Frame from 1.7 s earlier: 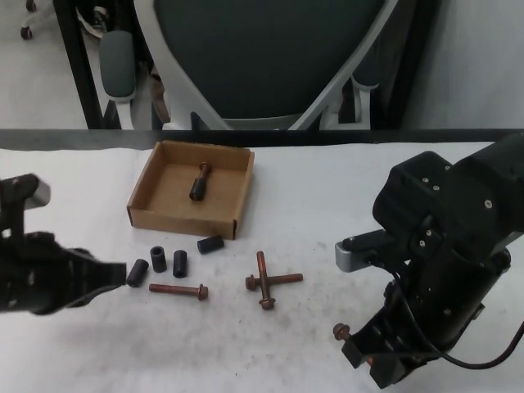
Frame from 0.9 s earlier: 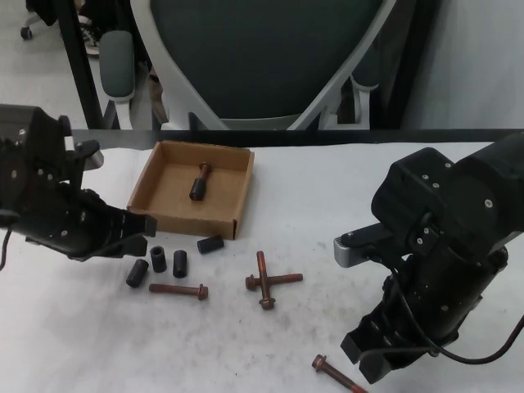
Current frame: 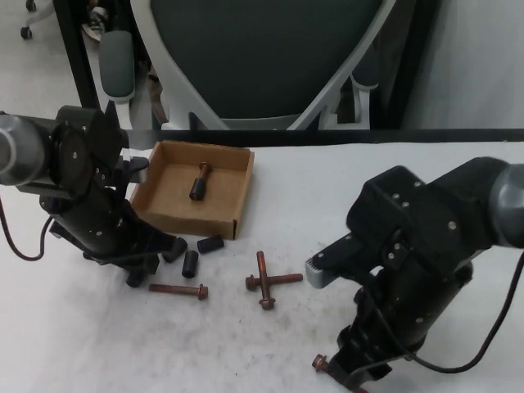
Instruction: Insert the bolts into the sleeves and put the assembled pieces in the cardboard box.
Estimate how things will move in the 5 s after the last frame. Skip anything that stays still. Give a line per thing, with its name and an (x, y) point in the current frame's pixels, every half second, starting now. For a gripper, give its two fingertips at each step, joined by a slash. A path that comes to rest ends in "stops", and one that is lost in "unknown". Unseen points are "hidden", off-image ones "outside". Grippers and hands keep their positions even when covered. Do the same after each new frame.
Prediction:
rusty bolt: (340, 377) (340, 377) (340, 374) (341, 320) (356, 267) (352, 257) (309, 282) (266, 306) (261, 308) (250, 310) (234, 308)
black sleeve: (138, 273) (130, 272) (131, 273) (145, 254) hidden hidden hidden (217, 369) (226, 370) (230, 371) (231, 372)
left gripper: (135, 264)/(153, 269) (125, 267)/(143, 271) (125, 269)/(143, 274) (141, 247)/(155, 253) (151, 249)/(164, 260) (163, 280)/(176, 299) (192, 314)/(203, 340) (220, 348)/(230, 382) (231, 348)/(239, 384) (235, 349)/(243, 385) (235, 351)/(243, 385)
right gripper: (343, 385)/(360, 368) (338, 384)/(352, 371) (335, 380)/(347, 370) (335, 325)/(345, 315) (346, 269)/(354, 258) (339, 258)/(346, 246) (296, 283)/(304, 269) (252, 309)/(261, 291) (247, 310)/(256, 291) (235, 313)/(244, 293) (219, 311)/(229, 291)

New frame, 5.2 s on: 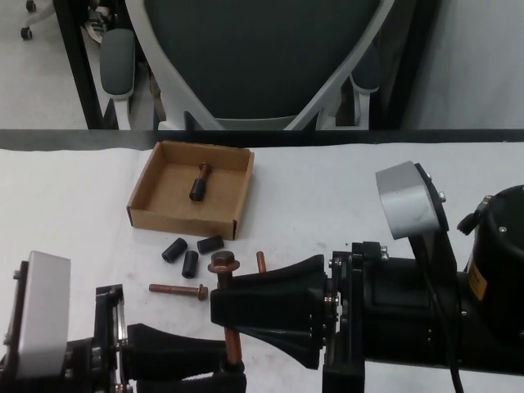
rusty bolt: (228, 306) (229, 295) (229, 278) (228, 270) (225, 278) (221, 281) (211, 241) (151, 174) (192, 160) (185, 161) hidden
black sleeve: (232, 373) (229, 364) (226, 352) (225, 345) (223, 336) (221, 323) (205, 283) hidden hidden hidden hidden
left gripper: (236, 351)/(243, 385) (235, 336)/(244, 364) (231, 323)/(242, 346) (230, 314)/(240, 335) (227, 305)/(238, 327) (223, 293)/(235, 315) (200, 244)/(211, 264) (159, 151)/(176, 166) (201, 146)/(212, 157) (193, 150)/(203, 161) (176, 141)/(185, 155)
right gripper: (213, 309)/(223, 288) (213, 295)/(222, 275) (213, 278)/(223, 260) (212, 270)/(221, 251) (210, 280)/(219, 259) (207, 289)/(215, 260) (219, 304)/(226, 274) (264, 367)/(269, 350) (302, 378)/(304, 365) (322, 311)/(333, 293) (296, 273)/(314, 261)

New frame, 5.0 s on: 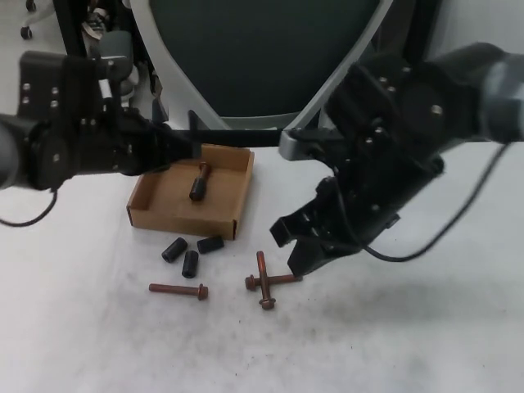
cardboard box: (192, 189) (192, 189) (190, 190) (183, 194) stops
rusty bolt: hidden hidden hidden (159, 199) (161, 199) (169, 201) (169, 201) (169, 201) hidden (170, 201) (170, 201)
rusty bolt: (264, 282) (264, 282) (264, 282) (264, 282) (269, 282) (293, 286) (310, 256) (338, 271) (376, 302) (381, 303) (374, 331)
rusty bolt: (273, 280) (273, 280) (273, 280) (273, 280) (277, 280) (287, 284) stops
black sleeve: hidden hidden hidden (152, 206) (155, 206) (165, 208) (165, 208) hidden hidden hidden hidden
black sleeve: (210, 244) (210, 244) (211, 247) (214, 259) (215, 263) stops
left gripper: (174, 141)/(183, 155) (170, 167)/(178, 176) (162, 188)/(173, 197) (149, 198)/(164, 205) (135, 195)/(170, 197) (157, 160)/(189, 167) (146, 211)/(174, 198) (153, 237)/(189, 241) (154, 227)/(189, 233) (151, 246)/(185, 251) (156, 246)/(183, 249)
right gripper: (294, 271)/(313, 259) (269, 261)/(294, 252) (249, 261)/(281, 258) (247, 271)/(278, 269) (253, 274)/(279, 271) (275, 275)/(290, 270) (289, 245)/(305, 240) (315, 256)/(331, 250) (352, 285)/(369, 277) (356, 287)/(373, 279) (355, 313)/(376, 303)

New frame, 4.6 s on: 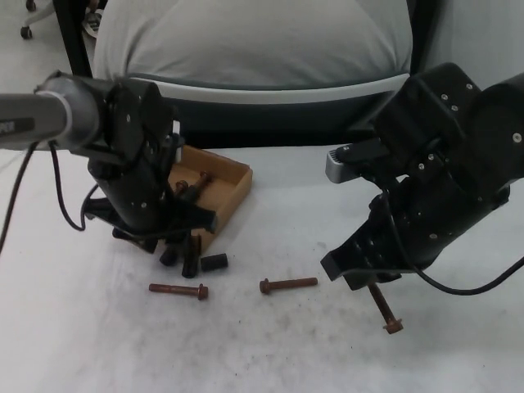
rusty bolt: (381, 303) (373, 335) (364, 368) (359, 375) (355, 376) stops
rusty bolt: (287, 284) (287, 284) (287, 284) (287, 284) (287, 284) (287, 284) (287, 284) (288, 287) (290, 294) (279, 301) (264, 240)
black sleeve: (171, 253) (172, 247) (173, 241) (161, 244) (147, 248) hidden (102, 319) (108, 356) (111, 359) (111, 359) (122, 350)
left gripper: (151, 250)/(185, 254) (157, 245)/(183, 249) (163, 241)/(181, 243) (156, 239)/(170, 245) (145, 238)/(156, 248) (134, 276)/(142, 293) (113, 311)/(121, 335) (112, 346)/(123, 372) (113, 348)/(124, 376) (112, 347)/(124, 376) (122, 337)/(134, 370)
right gripper: (356, 287)/(373, 278) (355, 317)/(376, 307) (354, 348)/(379, 335) (355, 340)/(371, 322) (357, 323)/(360, 298) (322, 306)/(306, 286) (296, 290)/(281, 269) (279, 294)/(268, 272) (274, 304)/(267, 286) (264, 306)/(260, 289) (248, 239)/(250, 223)

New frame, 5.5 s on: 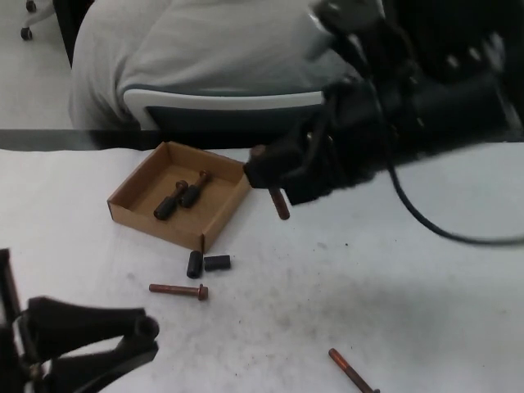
rusty bolt: (270, 182) (277, 206) (254, 229) (251, 235) (251, 234) (249, 218) (229, 190) (190, 193) (161, 207) (162, 208) (173, 204)
black sleeve: (146, 330) (197, 305) (235, 320) (240, 302) (240, 282) (239, 257) (224, 215) (199, 184) hidden hidden hidden
left gripper: (143, 316)/(156, 348) (195, 292)/(205, 322) (234, 306)/(243, 337) (241, 288)/(251, 317) (243, 267)/(253, 296) (242, 245)/(253, 272) (222, 204)/(238, 224) (185, 172)/(205, 186) (164, 191)/(178, 203) (165, 194)/(177, 204) (173, 191)/(186, 199)
right gripper: (249, 179)/(259, 161) (262, 200)/(271, 179) (242, 223)/(254, 198) (239, 228)/(251, 204) (239, 227)/(252, 202) (242, 222)/(254, 197) (247, 244)/(259, 216) (266, 309)/(279, 288) (324, 375)/(335, 369) (340, 391)/(354, 386) (342, 391)/(358, 381)

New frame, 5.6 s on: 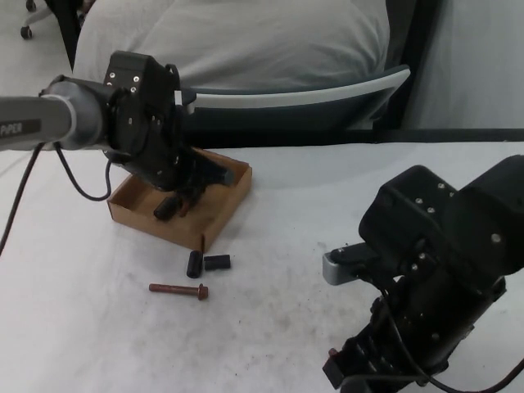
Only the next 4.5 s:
rusty bolt: (355, 376) (355, 376) (355, 376) (356, 380) (355, 368) (350, 348) (334, 344) (341, 342) stops
rusty bolt: (187, 199) (178, 201) hidden (207, 219) (207, 219) (207, 219) (207, 219) hidden hidden (207, 219)
black sleeve: (189, 192) (180, 194) hidden (208, 217) (208, 217) (208, 217) (208, 217) hidden hidden (208, 217)
left gripper: (183, 188)/(198, 193) (174, 190)/(189, 196) (168, 196)/(187, 201) (160, 157)/(188, 163) (162, 155)/(193, 164) (171, 198)/(204, 209) (171, 225)/(209, 237) (176, 225)/(213, 233) (160, 261)/(197, 265) (145, 297)/(182, 297)
right gripper: (345, 391)/(364, 373) (347, 389)/(365, 371) (350, 386)/(365, 370) (360, 389)/(367, 373) (369, 376)/(372, 357) (373, 351)/(376, 330) (372, 333)/(370, 312) (364, 323)/(345, 314) (360, 327)/(335, 308) (355, 331)/(325, 302)

